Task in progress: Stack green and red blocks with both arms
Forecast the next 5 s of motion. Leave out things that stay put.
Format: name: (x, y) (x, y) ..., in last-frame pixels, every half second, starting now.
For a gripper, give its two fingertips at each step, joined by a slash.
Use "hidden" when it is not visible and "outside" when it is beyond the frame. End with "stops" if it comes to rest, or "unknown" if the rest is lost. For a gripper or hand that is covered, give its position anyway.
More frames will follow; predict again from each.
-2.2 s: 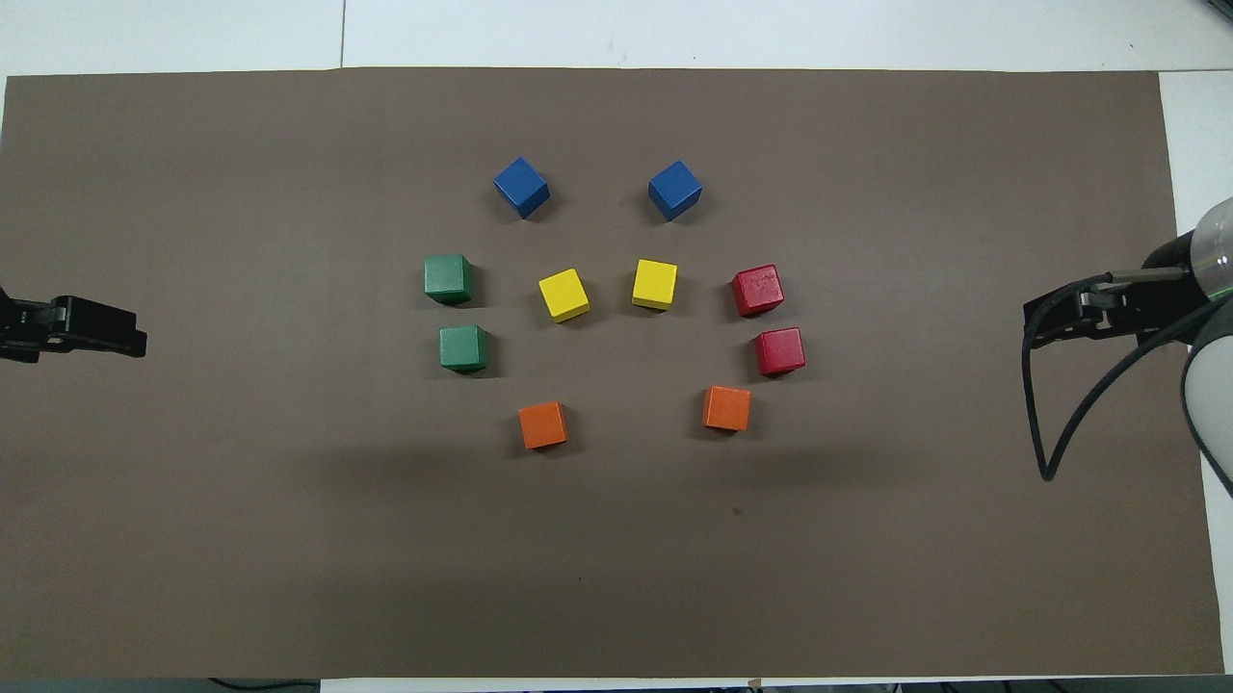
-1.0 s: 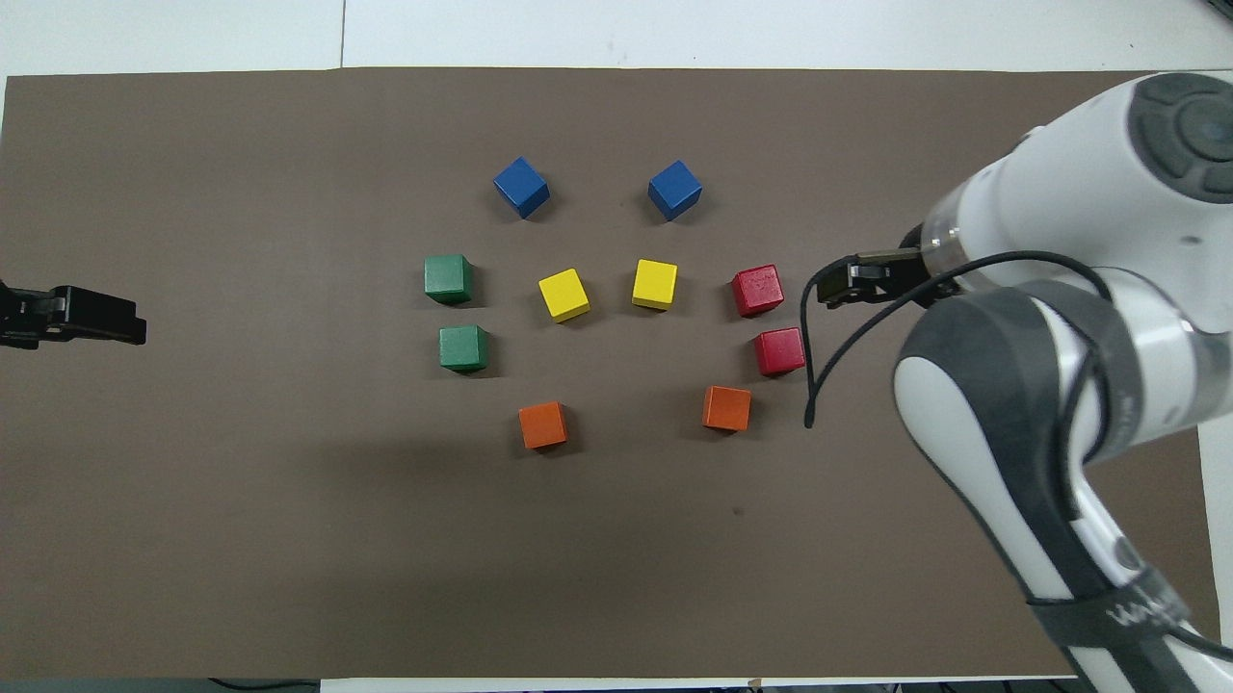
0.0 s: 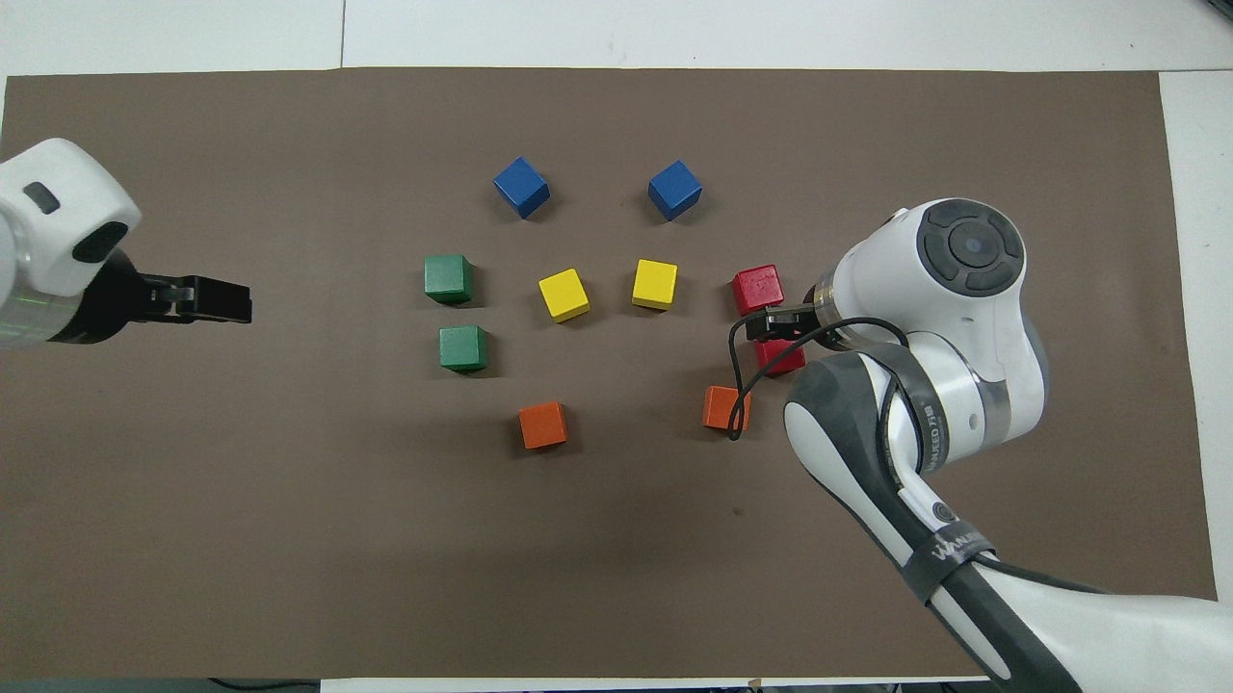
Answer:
green block: (462, 348) (462, 348) (462, 348) (462, 348) (462, 348) (462, 348) (462, 348) (451, 343) (304, 346) (147, 358) (174, 378)
red block: (778, 350) (778, 350) (778, 350) (793, 347) (881, 316) (967, 289) (970, 294) (969, 296) hidden hidden hidden
robot's left gripper: (246, 309)/(149, 310) (415, 309)/(331, 313) (474, 325)/(400, 325) (482, 340)/(411, 339) (497, 348)/(430, 348) (500, 345)/(435, 346) (496, 347)/(448, 347) (483, 346)/(445, 346) (312, 322)/(266, 327) (170, 359)/(127, 360) (211, 384)/(172, 384)
robot's right gripper: (837, 330)/(764, 333) (830, 346)/(759, 350) (823, 343)/(755, 348) (814, 346)/(763, 349) (929, 291)/(889, 294) (995, 278)/(956, 281) (993, 285)/(956, 289) (989, 294)/(947, 298) (1015, 280)/(946, 289) (925, 249)/(846, 258) (833, 253)/(760, 263)

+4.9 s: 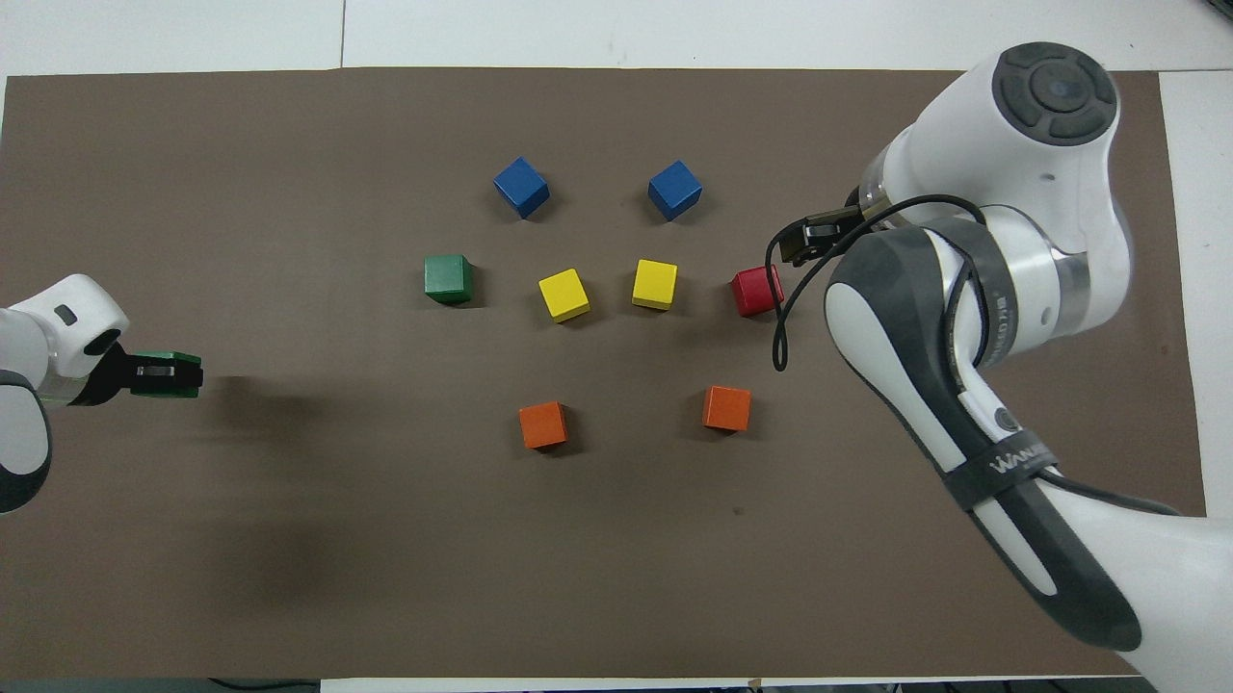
green block: (168, 375) (191, 387) stops
green block: (449, 279) (449, 279) (449, 279) (449, 279) (449, 279) (449, 279) (449, 279) (449, 279) (449, 279) (446, 279) (361, 278)
red block: (757, 291) (757, 291) (757, 291) (757, 291) (757, 291) hidden (939, 287) (1029, 287) (1005, 289) (993, 289) (988, 291)
robot's left gripper: (206, 383)/(166, 383) (215, 387)/(176, 387) (214, 389)/(176, 390) (218, 388)/(164, 386) (175, 322)/(98, 313) (387, 271)/(309, 270) (473, 282)/(403, 279) (484, 283)/(417, 280) (484, 280)/(419, 279) (470, 286)/(432, 285) (396, 269)/(356, 272)
robot's right gripper: (848, 248)/(772, 258) (816, 256)/(744, 262) (802, 271)/(733, 280) (802, 276)/(734, 285) (795, 279)/(733, 284) (804, 288)/(764, 292) (987, 282)/(939, 287) (1057, 281)/(1012, 286) (1037, 280)/(993, 286) (1026, 283)/(983, 289) (1018, 289)/(976, 295)

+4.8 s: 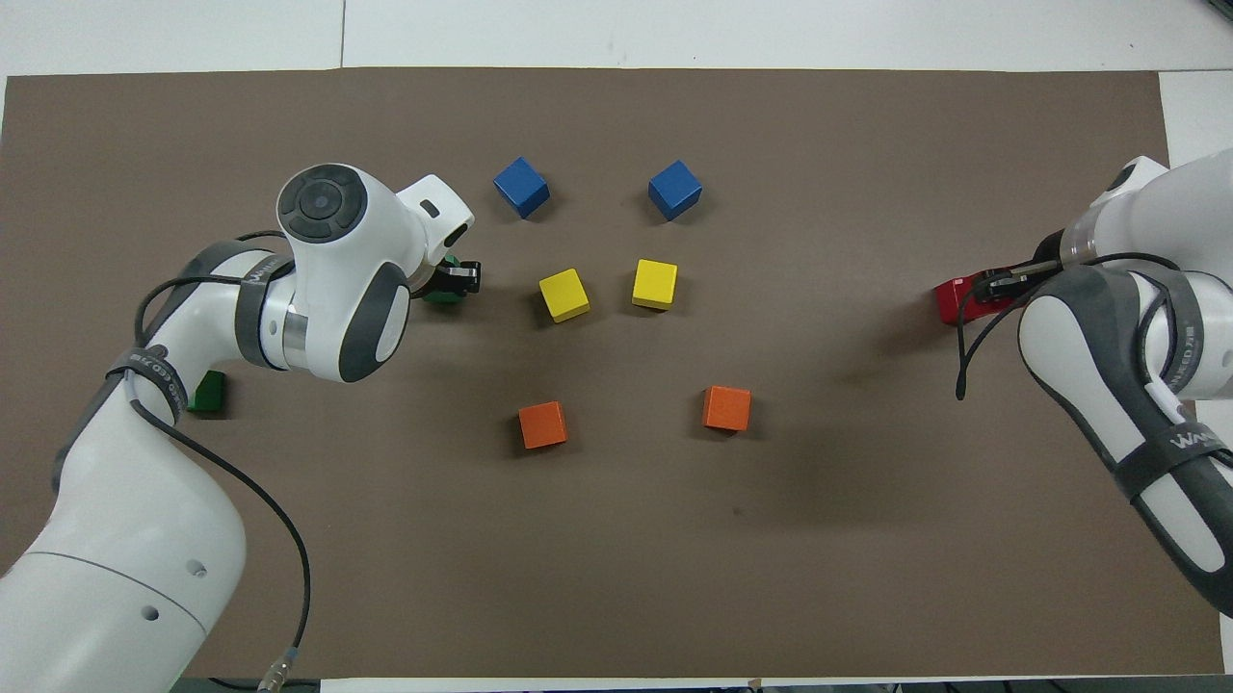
green block: (441, 279) (240, 278) (181, 331) (150, 364) (155, 373) (158, 377) stops
robot's left gripper: (449, 281)/(411, 281) (274, 286)/(228, 288) (152, 345)/(107, 346) (181, 375)/(139, 377) (183, 380)/(143, 386) (188, 381)/(148, 387) (190, 382)/(150, 388) (193, 386)/(153, 391) (194, 386)/(153, 390) (202, 385)/(131, 388) (154, 352)/(78, 351)
robot's right gripper: (1020, 287)/(978, 293) (1018, 287)/(976, 293) (1015, 287)/(974, 293) (1003, 289)/(962, 296) (1001, 288)/(960, 295) (1007, 288)/(966, 295) (1007, 288)/(966, 295) (1007, 288)/(966, 294) (1027, 284)/(957, 295) (1028, 285)/(956, 296) (1051, 297)/(968, 307)

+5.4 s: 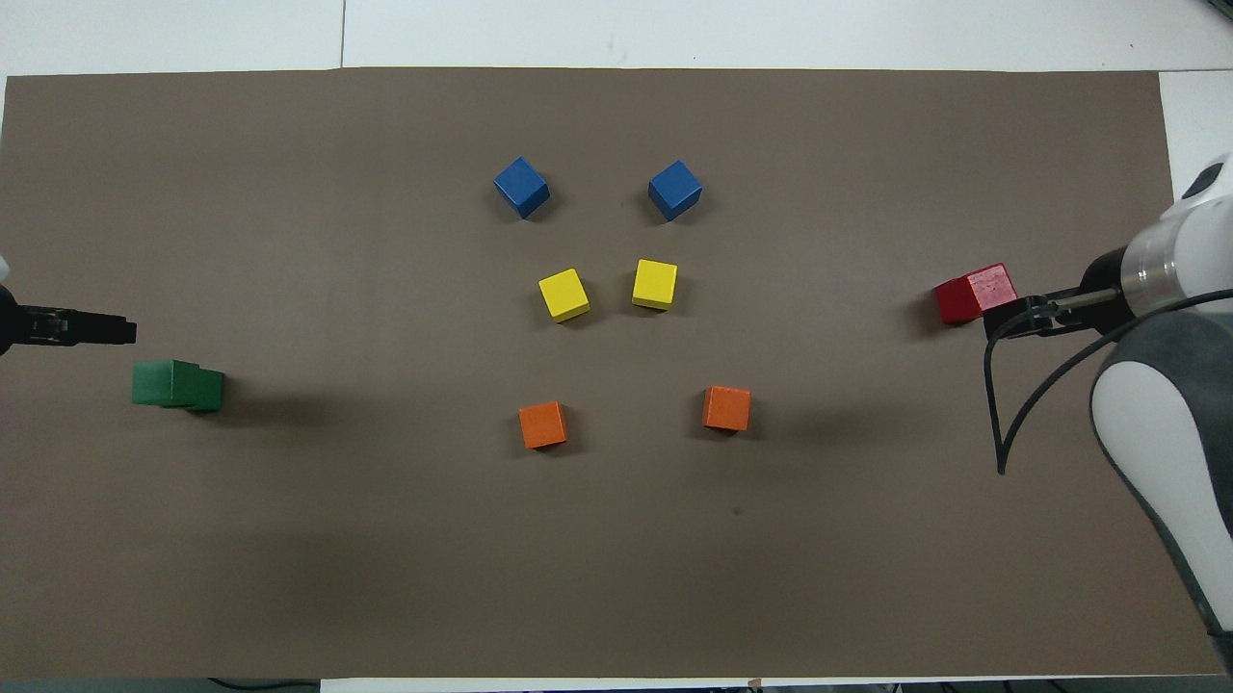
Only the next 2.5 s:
robot's left gripper: (116, 317)/(31, 319) (110, 288)/(17, 299) (109, 287)/(14, 297) (114, 301)/(18, 309) (118, 318)/(20, 324) (112, 319)/(14, 325)
robot's right gripper: (1103, 334)/(1008, 347) (1130, 332)/(1030, 345) stops

